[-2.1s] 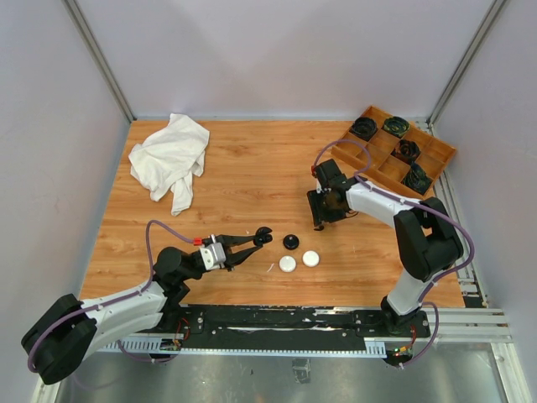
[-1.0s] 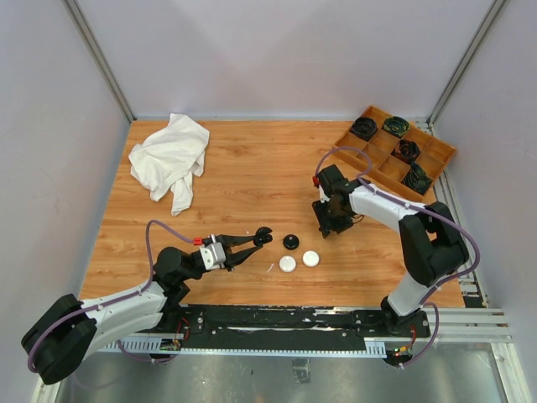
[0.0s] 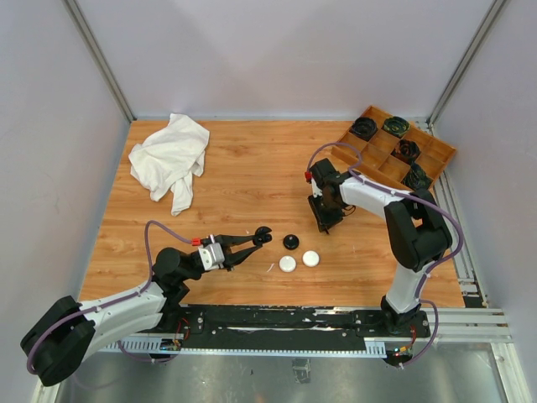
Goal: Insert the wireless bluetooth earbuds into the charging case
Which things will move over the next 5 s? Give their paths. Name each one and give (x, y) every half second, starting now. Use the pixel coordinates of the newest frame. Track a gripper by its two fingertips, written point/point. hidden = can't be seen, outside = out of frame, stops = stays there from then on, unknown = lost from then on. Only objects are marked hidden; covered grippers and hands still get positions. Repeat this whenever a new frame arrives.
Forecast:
black charging case with hinged lid: (263, 235) (263, 236) (264, 229) (265, 221) (265, 219) (265, 217) stops
robot's left gripper: (260, 237)/(262, 244) (260, 238)/(263, 245) (261, 231)/(264, 238) (263, 222)/(266, 229) (264, 221)/(267, 228) (264, 220)/(267, 226) (265, 220)/(268, 227) (265, 221)/(268, 227) (265, 221)/(268, 227) (265, 220)/(267, 226) (262, 218)/(265, 224)
robot's right gripper: (320, 230)/(327, 228) (322, 230)/(326, 228) (319, 205)/(323, 203) (303, 192)/(306, 190) (282, 199)/(284, 195) (270, 211)/(272, 206) (266, 216)/(267, 211) stops

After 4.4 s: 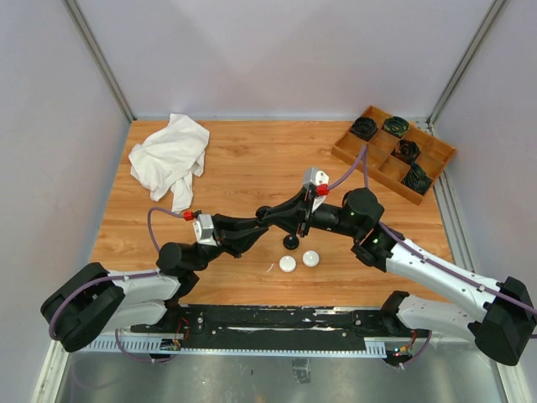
black charging case with hinged lid: (264, 216) (263, 214) (262, 213) (262, 213) (262, 213) (262, 214) (258, 215) (249, 213) (246, 217) stops
robot's left gripper: (265, 220)/(267, 226) (262, 218)/(265, 224) (261, 217)/(264, 224) (261, 216)/(264, 222) (261, 216)/(264, 222) (262, 218)/(264, 225) (256, 218)/(260, 225) (247, 216)/(252, 222) (245, 219)/(249, 225) stops
robot's right gripper: (264, 218)/(265, 213) (264, 218)/(265, 212) (265, 225)/(270, 210) (268, 230)/(280, 198) (265, 222)/(281, 193) (271, 215)/(290, 188) (278, 216)/(298, 191) (304, 195)/(332, 180) (332, 193)/(361, 188) (343, 198)/(361, 196) (349, 199)/(359, 198)

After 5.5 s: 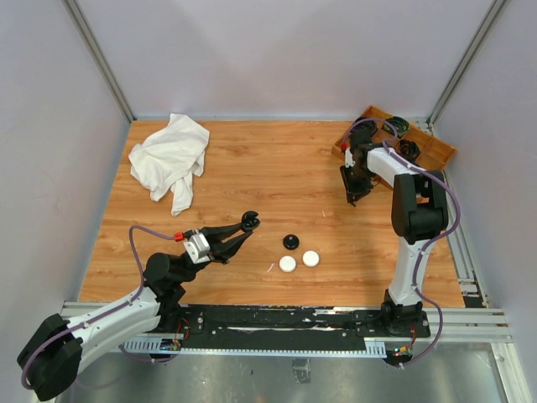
black charging case with hinged lid: (250, 221) (250, 221) (248, 219) (249, 215) (252, 212) (253, 210) (253, 211) (255, 212) (253, 210) (254, 207) (259, 213)
black earbud: (353, 204) (353, 209) (335, 199) hidden hidden hidden hidden hidden hidden hidden hidden
robot's left gripper: (248, 223)/(252, 230) (248, 223)/(252, 229) (247, 221)/(251, 227) (246, 218)/(251, 224) (250, 214)/(254, 221) (251, 213)/(255, 219) (253, 213)/(257, 220) (255, 214)/(259, 221) (254, 213)/(258, 220) (253, 212)/(257, 218) (257, 216)/(261, 223)
robot's right gripper: (349, 201)/(355, 200) (349, 206)/(353, 205) (331, 195)/(334, 194) (307, 186)/(311, 184) (289, 189)/(291, 186) (269, 203)/(271, 199) (254, 214)/(255, 209) (253, 214)/(254, 209) (254, 211)/(257, 205) (256, 215)/(261, 203) (264, 225)/(273, 196)

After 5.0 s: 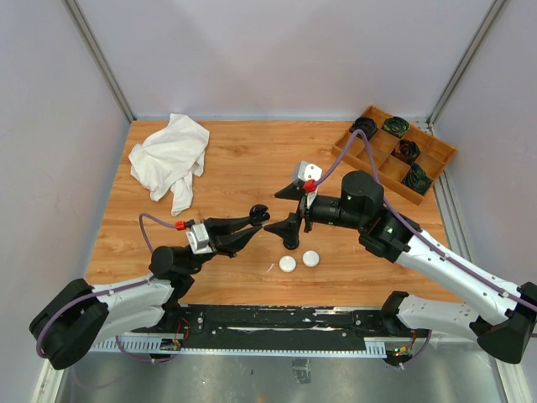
black charging case with hinged lid: (259, 214) (266, 222) (270, 223) (271, 221) (271, 232) (273, 246) stops
robot's left gripper: (258, 218)/(261, 225) (266, 229)/(268, 237) (268, 225)/(270, 232) (269, 220)/(272, 226) (267, 238)/(270, 240) (272, 249)/(276, 249) (272, 250)/(279, 249) (250, 238)/(271, 236) (204, 196)/(231, 195) (169, 202)/(196, 202) (158, 204)/(186, 202)
robot's right gripper: (264, 227)/(274, 197) (268, 247)/(271, 211) (270, 250)/(270, 214) (272, 242)/(278, 206) (287, 222)/(309, 199) (308, 222)/(335, 205) (315, 219)/(343, 204) (321, 220)/(351, 205) (347, 210)/(381, 202) (370, 208)/(408, 205) (373, 208)/(411, 206)

